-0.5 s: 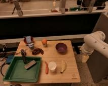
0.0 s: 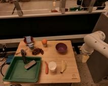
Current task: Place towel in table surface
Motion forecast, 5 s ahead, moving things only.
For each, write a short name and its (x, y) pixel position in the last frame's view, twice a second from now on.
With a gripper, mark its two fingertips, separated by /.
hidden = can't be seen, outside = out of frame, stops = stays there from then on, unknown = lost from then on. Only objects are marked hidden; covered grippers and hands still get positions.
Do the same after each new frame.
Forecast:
robot's right gripper: (83, 62)/(80, 50) (83, 62)/(80, 50) (83, 62)/(80, 50) (77, 60)/(73, 48) (71, 58)/(68, 46) (67, 56)/(64, 45) (62, 55)/(58, 44) (59, 54)/(54, 43) (55, 52)/(51, 42) (53, 51)/(48, 40) (51, 50)/(47, 40)

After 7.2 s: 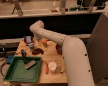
small blue-gray towel: (30, 45) (30, 45) (30, 45) (30, 45) (29, 45) (29, 45) (31, 45) (32, 45) (33, 46) (31, 43) (29, 39)
robot's right gripper: (40, 47)/(36, 38) (39, 47)/(34, 39) (36, 49)/(31, 41) (34, 49)/(30, 41) (31, 47)/(29, 44) (30, 45)/(30, 45) (32, 45)/(31, 45) (34, 45)/(33, 45) (36, 46)/(36, 46) (32, 43)/(31, 43) (31, 39)/(30, 38)

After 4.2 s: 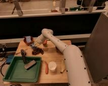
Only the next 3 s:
small blue-gray towel: (33, 46) (30, 41) (28, 38) (36, 38) (49, 42) (56, 47) (56, 51)
robot's right gripper: (35, 46)/(35, 45) (31, 41)/(31, 41) (31, 37)/(31, 37) (38, 38)/(38, 37) (51, 43)/(50, 40) (59, 49)/(55, 43) (58, 51)/(53, 44)

